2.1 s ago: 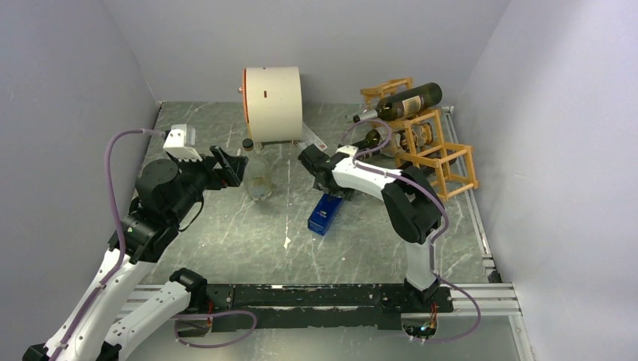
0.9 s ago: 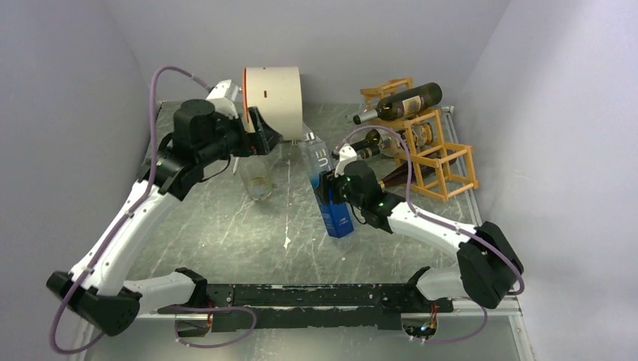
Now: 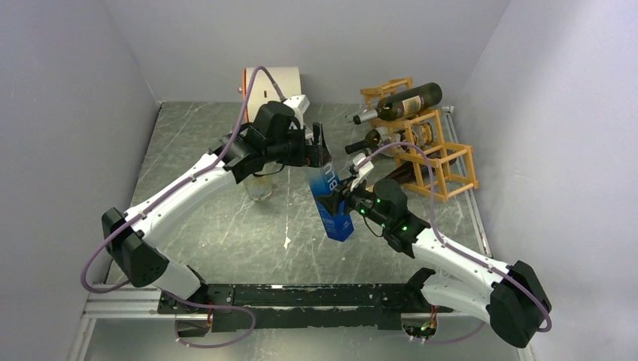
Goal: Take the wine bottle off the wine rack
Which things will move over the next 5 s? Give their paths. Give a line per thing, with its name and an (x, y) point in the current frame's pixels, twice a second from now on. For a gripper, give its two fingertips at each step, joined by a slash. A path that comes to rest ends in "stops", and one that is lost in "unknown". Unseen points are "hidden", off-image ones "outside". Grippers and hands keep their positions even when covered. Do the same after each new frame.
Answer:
blue square bottle: (327, 193) (323, 199) (295, 205) (235, 199) (197, 161) (202, 131) (210, 128) stops
robot's left gripper: (305, 156)/(332, 159) (313, 161)/(331, 163) (284, 180)/(303, 182) (218, 186)/(241, 184) (168, 136)/(190, 130) (189, 108)/(209, 104) (196, 109)/(215, 106) (185, 96)/(216, 92) (172, 80)/(206, 76) (220, 88)/(250, 93) (246, 94)/(273, 103)
robot's right gripper: (317, 195)/(331, 184) (315, 198)/(328, 186) (306, 203)/(325, 185) (312, 195)/(333, 179) (318, 197)/(340, 182) (320, 194)/(344, 180) (319, 190)/(343, 177) (322, 189)/(346, 178) (336, 190)/(363, 180) (349, 176)/(380, 173) (358, 140)/(393, 134)

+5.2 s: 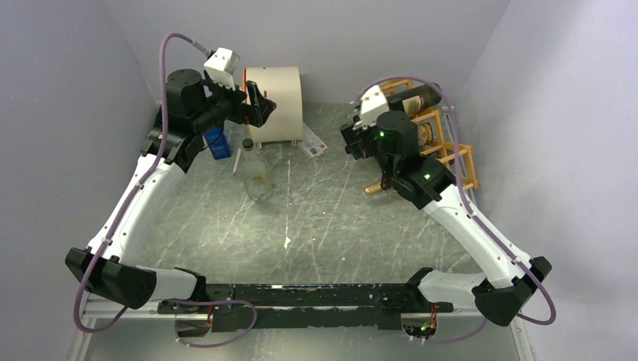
dark wine bottle with tan label: (404, 104) (404, 104) (404, 104) (404, 104) (403, 104) (399, 102) (394, 103) (400, 114) (372, 131) (322, 148) (306, 152)
robot's right gripper: (355, 134)/(388, 118) (360, 138)/(371, 110) (369, 128)/(372, 101) (370, 119)/(370, 96) (369, 110)/(369, 102) (373, 100)/(376, 92) (376, 88)/(383, 80) (385, 79)/(395, 74) (361, 97)/(371, 92) (306, 120)/(314, 115) (289, 126)/(297, 122)

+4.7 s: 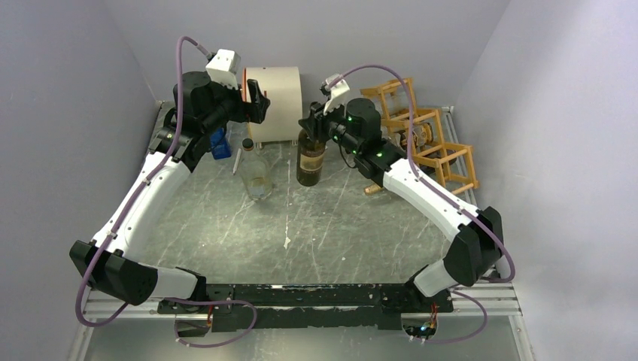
dark wine bottle with tan label: (311, 151) (302, 153) (294, 156) stops
robot's right gripper: (300, 120)/(307, 116) (283, 134)/(291, 129) (279, 135)/(286, 130) (276, 134)/(283, 129) (269, 134)/(288, 121) (272, 130)/(298, 112) (315, 133)/(342, 117) (355, 144)/(378, 121) (370, 169)/(375, 142) (369, 162)/(371, 139) (373, 155)/(374, 135)

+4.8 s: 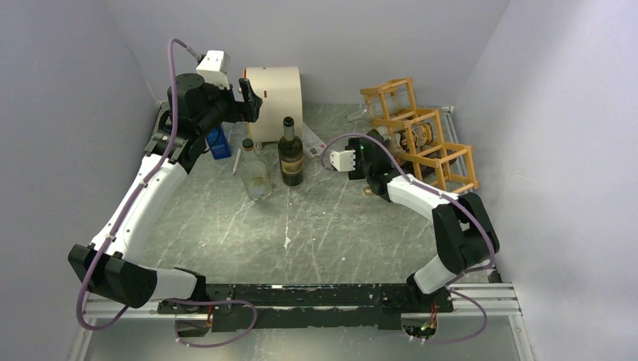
clear liquor bottle with black and gold label: (404, 140) (404, 140) (402, 141) (394, 145) (380, 153) (364, 164) (346, 175) (336, 182) (317, 184) (284, 189) (281, 182)
robot's right gripper: (372, 159)/(373, 137) (374, 154)/(374, 138) (371, 152)/(370, 143) (361, 155)/(360, 148) (349, 163)/(348, 155) (338, 171)/(337, 163) (333, 180)/(335, 172) (326, 178)/(331, 169) (301, 169)/(309, 162) (264, 174)/(271, 168) (261, 166)/(269, 160)

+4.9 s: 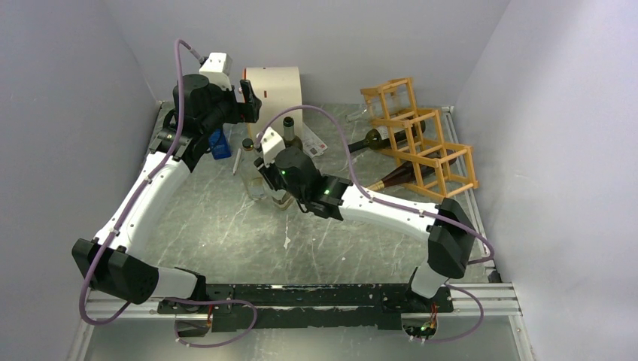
plain transparent bottle: (382, 108) (382, 108) (382, 108) (382, 108) (382, 108) (382, 108) (382, 108) (382, 108) (381, 108) (375, 113) (367, 120)
robot's right gripper: (262, 167)/(269, 161) (255, 162)/(272, 150) (254, 158)/(277, 140) (295, 158)/(322, 134) (336, 147)/(362, 130) (346, 131)/(366, 110) (353, 133)/(361, 109) (352, 126)/(356, 103) (354, 119)/(356, 101) (350, 117)/(350, 109) (342, 126)/(341, 119)

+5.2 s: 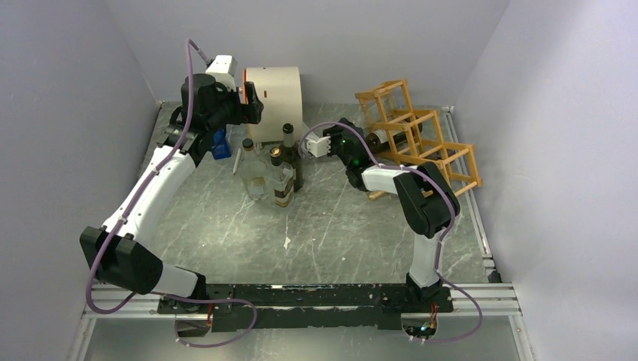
plain transparent bottle: (363, 124) (371, 123) (371, 131) (361, 141) (356, 151) (355, 158) (353, 169) (351, 171) (344, 174) (326, 180) (313, 184)
robot's right gripper: (341, 127)/(342, 120) (348, 126)/(349, 118) (351, 133)/(352, 125) (341, 141)/(342, 134) (339, 147)/(341, 140) (337, 149)/(340, 141) (332, 165)/(335, 157) (329, 161)/(333, 153) (324, 162)/(330, 155) (315, 162)/(322, 155) (295, 172)/(302, 166)

